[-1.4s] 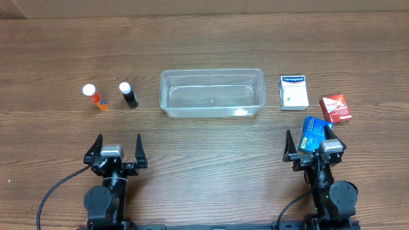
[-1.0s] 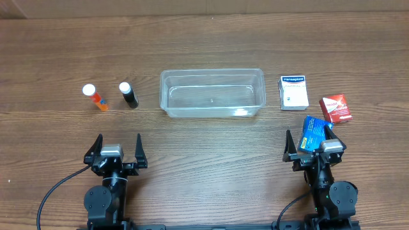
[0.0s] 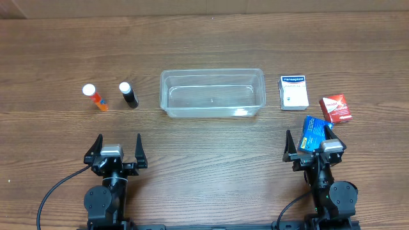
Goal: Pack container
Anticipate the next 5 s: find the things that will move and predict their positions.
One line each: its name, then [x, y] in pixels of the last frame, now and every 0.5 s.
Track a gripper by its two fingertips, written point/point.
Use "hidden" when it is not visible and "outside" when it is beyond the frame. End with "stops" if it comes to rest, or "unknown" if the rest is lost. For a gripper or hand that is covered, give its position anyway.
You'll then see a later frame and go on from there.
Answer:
dark bottle with white cap: [128, 95] [128, 95] [128, 95] [128, 95] [128, 95] [128, 95] [128, 95] [128, 96] [128, 96] [146, 76] [165, 74]
robot's left gripper: [102, 136]/[138, 136] [102, 136]/[138, 136] [107, 140]/[139, 137] [95, 128]/[131, 120] [93, 121]/[131, 113] [109, 99]/[141, 91] [116, 91]/[142, 83] [117, 93]/[135, 88] [123, 94]/[130, 92] [136, 70]/[144, 69] [165, 68]/[173, 68]
robot's right gripper: [289, 132]/[324, 127] [289, 132]/[324, 127] [286, 133]/[315, 132] [293, 118]/[325, 123] [290, 124]/[325, 131] stops

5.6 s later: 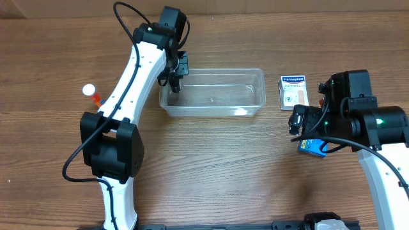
dark bottle with white cap: [174, 80] [176, 88] [177, 89] [177, 89] [177, 89] [177, 89] [177, 89] [177, 89] [177, 89] hidden hidden
orange tube with white cap: [95, 98] [95, 98] [95, 98] [95, 98] [95, 98] [95, 98] [95, 98] [95, 98] [100, 98] [127, 98] [153, 98]
robot's left gripper: [170, 75]/[177, 74] [168, 79]/[181, 77] [163, 81]/[181, 79] [133, 72]/[161, 69] [79, 105]/[118, 88] [84, 99]/[113, 85] [80, 100]/[108, 85] [85, 102]/[105, 91] [93, 99]/[100, 95] [99, 94]/[106, 91] [157, 88]/[165, 87]

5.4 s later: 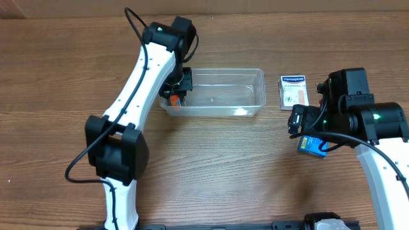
white Hansaplast box: [293, 93] [293, 93] [293, 93] [293, 93] [293, 93] [293, 93] [291, 87] [288, 77] [285, 68] [269, 73] [243, 88]
robot's left gripper: [171, 97]/[178, 97] [168, 103]/[183, 102] [162, 97]/[179, 96] [101, 113]/[144, 102] [93, 141]/[136, 129] [96, 136]/[139, 124] stops
robot's right gripper: [290, 124]/[325, 131] [290, 124]/[325, 131] [290, 125]/[325, 132] [304, 81]/[344, 87] [295, 78]/[328, 77] [284, 93]/[313, 92] [280, 99]/[308, 98] [283, 98]/[303, 97] [290, 87]/[311, 87] [234, 87]/[257, 83] [230, 95]/[251, 93]

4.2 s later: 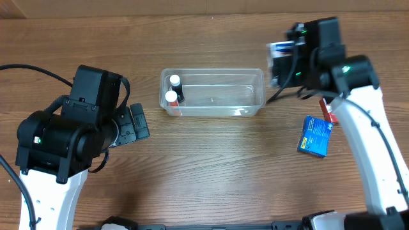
white Hansaplast box: [284, 64] [259, 79] [239, 92] [240, 97] stops
red Panadol box: [336, 109] [336, 109] [336, 109] [336, 109] [336, 109] [336, 109] [336, 109] [334, 109] [329, 94] [287, 78] [211, 93]
robot's right gripper: [269, 73]/[294, 69] [231, 90]/[253, 88] [228, 97]/[255, 94] [257, 72]/[291, 72] [344, 76]/[378, 85] [329, 95]/[359, 95] [318, 110]/[346, 110] [321, 109]/[342, 109] [323, 99]/[342, 102] [258, 75]/[278, 72] [202, 95]/[222, 91]

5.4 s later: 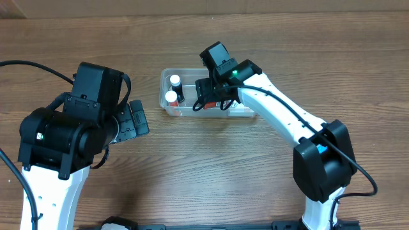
blue box: [314, 137] [314, 137] [314, 137] [314, 137] [314, 137] [314, 137] [313, 137] [307, 123] [287, 100] [258, 94] [241, 90]
robot's right gripper: [201, 96]/[222, 92] [208, 91]/[229, 88] [205, 88]/[234, 85] [214, 95]/[244, 92] [331, 81]/[366, 100] [302, 135]/[331, 145] [302, 134]/[324, 142] [299, 137]/[318, 144] [261, 78]/[283, 77] [233, 84]/[253, 83] [231, 92]/[251, 91]

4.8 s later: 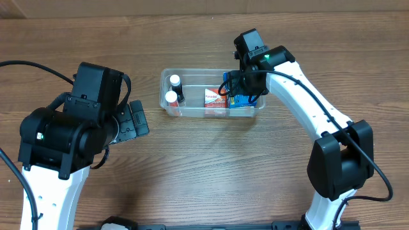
robot's left gripper: [96, 131]/[138, 119] [96, 131]/[138, 119] [96, 131]/[138, 119] [100, 110]/[142, 101] [100, 114]/[143, 108] [79, 182]/[120, 177] [80, 192]/[120, 187] stops
robot's right gripper: [231, 91]/[251, 90] [234, 91]/[254, 89] [232, 88]/[262, 87] [260, 59]/[295, 61] [291, 79]/[331, 86] [301, 152]/[337, 159] [300, 152]/[335, 159] [292, 129]/[325, 125] [279, 133]/[311, 126] stops

